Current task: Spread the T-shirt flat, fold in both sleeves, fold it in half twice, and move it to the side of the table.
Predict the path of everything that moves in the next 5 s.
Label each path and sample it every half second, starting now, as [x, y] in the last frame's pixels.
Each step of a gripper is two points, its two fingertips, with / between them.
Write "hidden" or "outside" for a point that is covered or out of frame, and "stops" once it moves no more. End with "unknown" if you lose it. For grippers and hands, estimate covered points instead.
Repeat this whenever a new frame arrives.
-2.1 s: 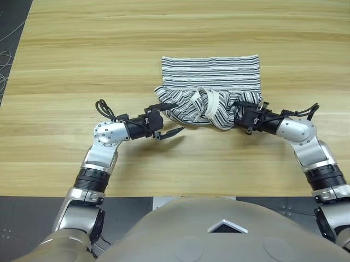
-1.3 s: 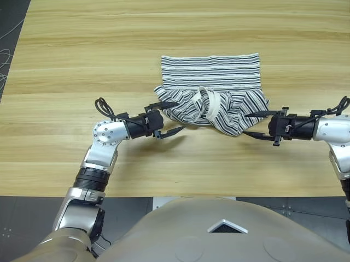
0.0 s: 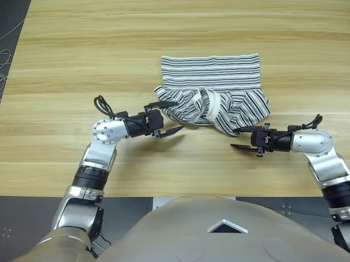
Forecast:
black and white striped T-shirt: [212, 91] [212, 91] [212, 91] [212, 91] [212, 91] [212, 91] [212, 91] [212, 91] [213, 91] [213, 97] [212, 110]
left gripper: [179, 103]/[185, 126] [180, 104]/[185, 127] [181, 105]/[186, 128] [182, 114]/[185, 135] [181, 119]/[183, 136] [184, 115]/[186, 132] [186, 111]/[189, 129] [186, 113]/[185, 119] [185, 108]/[185, 111] [172, 124]/[172, 126] [169, 156]/[169, 158]
right gripper: [232, 130]/[230, 145] [236, 129]/[234, 142] [237, 123]/[236, 126] [236, 128]/[235, 132] [236, 128]/[235, 132] [235, 128]/[235, 132] [235, 128]/[235, 132] [235, 128]/[234, 131] [236, 131]/[236, 135] [256, 142]/[256, 145] [260, 155]/[260, 158]

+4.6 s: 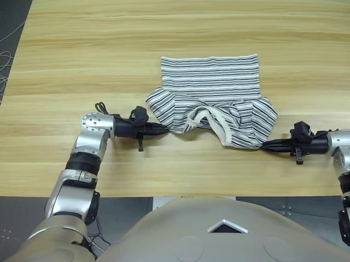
black and white striped T-shirt: [213, 98] [211, 113] [209, 127] [209, 126] [208, 127] [208, 127] [204, 120] [200, 111] stops
left gripper: [169, 128]/[169, 130] [169, 163]/[168, 165] [169, 198]/[168, 200] [171, 162]/[170, 168] [178, 138]/[176, 149] [175, 84]/[179, 96] [167, 75]/[172, 84] [159, 56]/[165, 66] [153, 37]/[162, 47] [118, 78]/[126, 80] [115, 127]/[119, 124]
right gripper: [261, 144]/[261, 147] [260, 157]/[260, 161] [259, 171]/[259, 174] [262, 148]/[264, 156] [266, 120]/[270, 135] [258, 69]/[251, 83] [244, 72]/[234, 84] [243, 61]/[230, 72] [247, 42]/[232, 56] [291, 41]/[272, 48] [314, 45]/[293, 47]

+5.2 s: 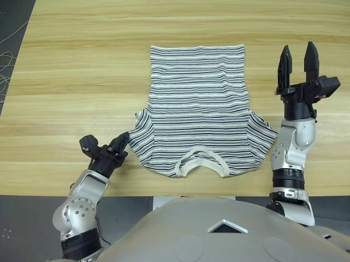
black and white striped T-shirt: [200, 112] [200, 112] [200, 112] [190, 114] [187, 114] [189, 114] [190, 113] stops
left gripper: [126, 134]/[129, 132] [133, 136]/[132, 132] [135, 136]/[134, 133] [118, 128]/[119, 128] [119, 121]/[121, 122] [129, 122]/[131, 123] [140, 125]/[143, 126] [151, 128]/[154, 129] [151, 130]/[157, 132] [150, 126]/[159, 128] [146, 115]/[156, 117]
right gripper: [310, 41]/[288, 45] [306, 42]/[283, 46] [303, 43]/[280, 47] [302, 44]/[279, 48] [299, 46]/[276, 50] [297, 47]/[275, 51] [296, 47]/[274, 51] [295, 47]/[272, 51] [292, 48]/[269, 53] [291, 51]/[269, 56] [288, 87]/[271, 90]

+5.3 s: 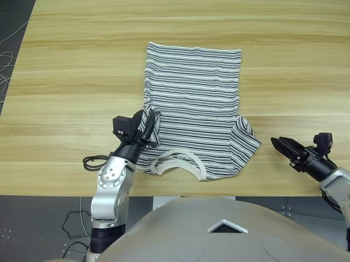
black and white striped T-shirt: [192, 113] [192, 113] [192, 113] [192, 113] [192, 113] [196, 112] [202, 111] [209, 110] [207, 110] stops
left gripper: [143, 110]/[153, 110] [138, 111]/[150, 110] [133, 111]/[145, 112] [131, 110]/[143, 111] [130, 110]/[142, 110] [131, 110]/[142, 110] [132, 110]/[143, 111] [132, 110]/[144, 111] [133, 111]/[145, 111] stops
right gripper: [279, 137]/[271, 138] [253, 140]/[250, 137] [252, 135]/[248, 133] [246, 143]/[242, 141] [241, 147]/[239, 145] [251, 139]/[249, 138] [266, 128]/[264, 128] [272, 123]/[269, 123] [260, 128]/[258, 128] [249, 132]/[246, 133] [248, 133]/[243, 135]

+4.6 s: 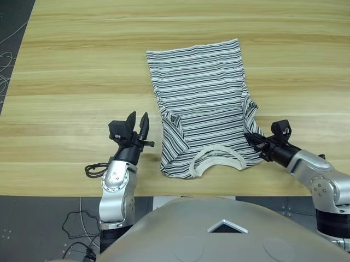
left gripper: [135, 111]/[147, 112] [135, 112]/[147, 112] [135, 112]/[147, 112] [136, 111]/[147, 112] [136, 110]/[148, 111] [136, 110]/[148, 111] [139, 117]/[147, 115] [147, 135]/[148, 127] [159, 148]/[160, 136] [170, 152]/[174, 142] [174, 150]/[177, 143]
right gripper: [247, 133]/[244, 134] [248, 133]/[243, 136] [249, 132]/[241, 137] [246, 131]/[237, 136] [241, 133]/[234, 138] [243, 130]/[237, 135] [251, 122]/[248, 123] [259, 127]/[259, 118] [260, 136]/[259, 125] [259, 143]/[257, 134] [263, 142]/[261, 136]

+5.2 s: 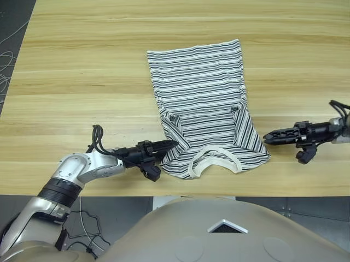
black and white striped T-shirt: [205, 109] [204, 110] [204, 111] [204, 120] [203, 130] [199, 106] [196, 91] stops
left gripper: [175, 149]/[179, 143] [183, 154]/[186, 151] [183, 157]/[185, 155] [185, 169]/[188, 167] [188, 181]/[190, 179] [168, 130]/[169, 125] [151, 85]/[149, 79] [151, 85]/[149, 79] [146, 79]/[150, 78] [140, 73]/[151, 77] [133, 62]/[149, 69]
right gripper: [264, 141]/[263, 137] [242, 160]/[240, 158] [239, 162]/[237, 159] [239, 177]/[237, 175] [238, 192]/[236, 191] [228, 134]/[226, 131] [223, 83]/[221, 81] [218, 64]/[216, 61] [228, 54]/[223, 61] [240, 40]/[230, 61] [261, 22]/[240, 54]

